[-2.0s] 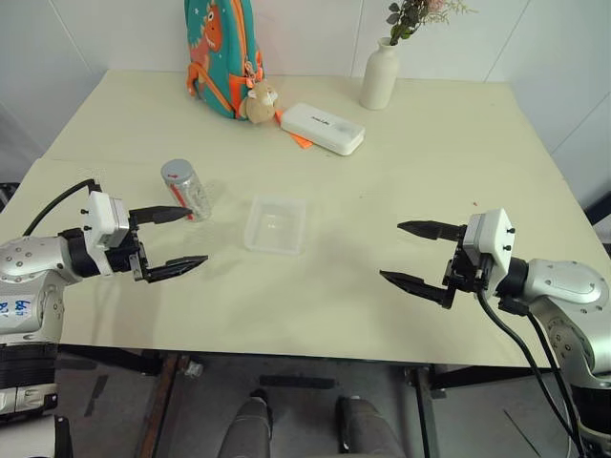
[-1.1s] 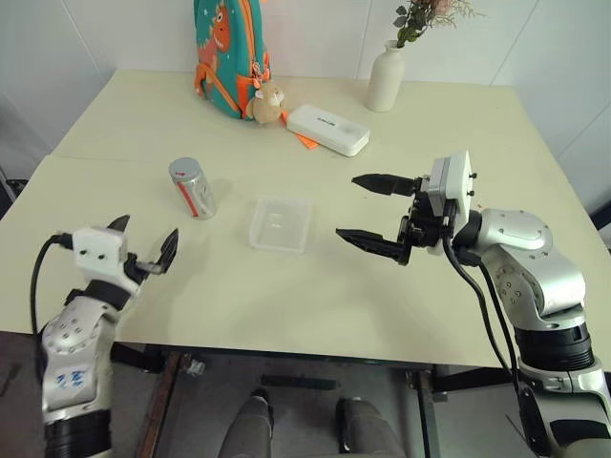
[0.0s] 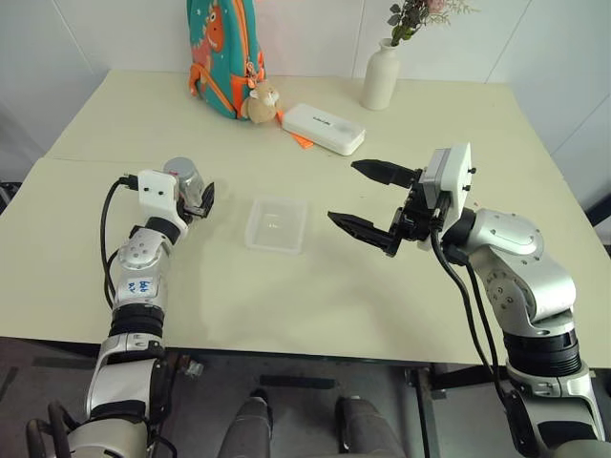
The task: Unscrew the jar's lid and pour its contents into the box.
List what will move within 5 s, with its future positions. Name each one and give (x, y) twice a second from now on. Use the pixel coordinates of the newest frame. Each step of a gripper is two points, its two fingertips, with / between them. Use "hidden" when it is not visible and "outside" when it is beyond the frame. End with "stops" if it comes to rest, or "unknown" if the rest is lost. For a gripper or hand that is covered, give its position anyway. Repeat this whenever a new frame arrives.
silver jar: (191, 193) (188, 189) (225, 187) (293, 198) (309, 205) (310, 210) (310, 223) (298, 225) (286, 218) (287, 213) (287, 207)
gray lid with red mark: (181, 170) (180, 165) (220, 160) (292, 166) (310, 174) (312, 178) (312, 192) (299, 194) (286, 187) (286, 183) (286, 178)
left gripper: (167, 176)/(213, 181) (172, 169)/(207, 176) (217, 166)/(244, 178) (292, 176)/(309, 200) (307, 184)/(320, 212) (312, 186)/(327, 215) (320, 198)/(331, 230) (309, 201)/(318, 233) (297, 194)/(307, 224) (296, 190)/(308, 218) (295, 184)/(309, 212)
right gripper: (350, 164)/(327, 213) (352, 160)/(326, 207) (332, 141)/(303, 187) (298, 129)/(268, 174) (291, 145)/(266, 184) (294, 155)/(273, 187) (286, 172)/(283, 208) (288, 161)/(285, 203) (288, 139)/(276, 186) (283, 144)/(266, 189) (324, 140)/(307, 183)

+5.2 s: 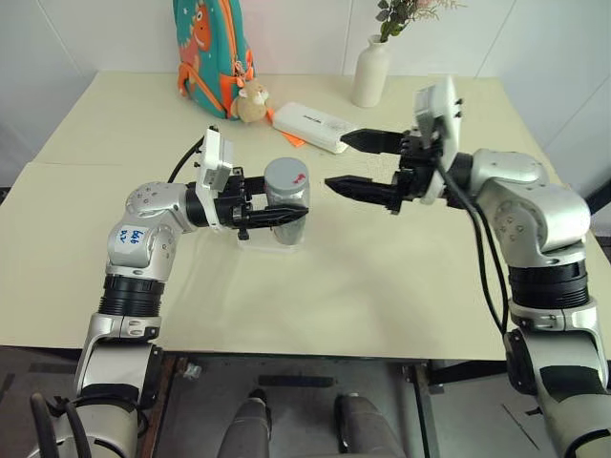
right gripper: (340, 138)/(324, 181) (304, 138)/(293, 181) (273, 145)/(254, 186) (304, 138)/(285, 176) (332, 129)/(315, 165) (284, 147)/(268, 190) (272, 151)/(256, 195) (284, 141)/(268, 184) (331, 137)/(319, 176) (297, 136)/(284, 176) (274, 145)/(262, 186)

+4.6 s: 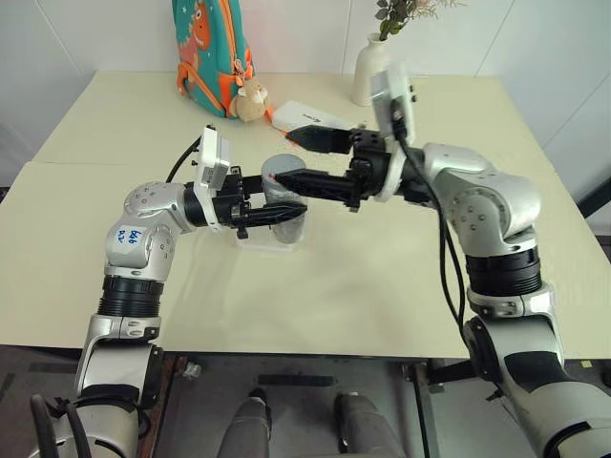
silver jar: (285, 203) (285, 203) (285, 202) (282, 204) (261, 189) (228, 182) (195, 175) (204, 173) (233, 155) (215, 152) (184, 153)
gray lid with red mark: (284, 171) (284, 171) (284, 169) (345, 114) (400, 238) (397, 246) (393, 254) (393, 254) (393, 254) (392, 252) (390, 250)
left gripper: (294, 180)/(308, 207) (294, 180)/(308, 207) (294, 179)/(308, 205) (289, 184)/(304, 210) (264, 166)/(284, 192) (231, 160)/(251, 184) (198, 154)/(218, 176) (200, 157)/(227, 177) (237, 148)/(259, 155) (214, 144)/(238, 147) (173, 140)/(203, 144)
right gripper: (285, 135)/(273, 177) (271, 148)/(260, 189) (267, 151)/(258, 181) (329, 97)/(315, 123) (398, 223)/(378, 239) (372, 204)/(350, 232) (346, 185)/(322, 225) (348, 191)/(323, 228) (352, 186)/(324, 221) (354, 185)/(327, 221) (357, 185)/(330, 222)

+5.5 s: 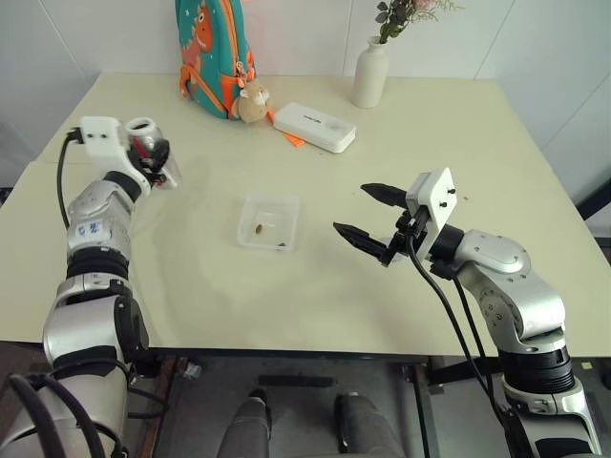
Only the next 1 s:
silver jar: (153, 154) (145, 182) (145, 196)
left gripper: (133, 137)/(167, 141) (126, 171)/(163, 174) (122, 186)/(164, 189)

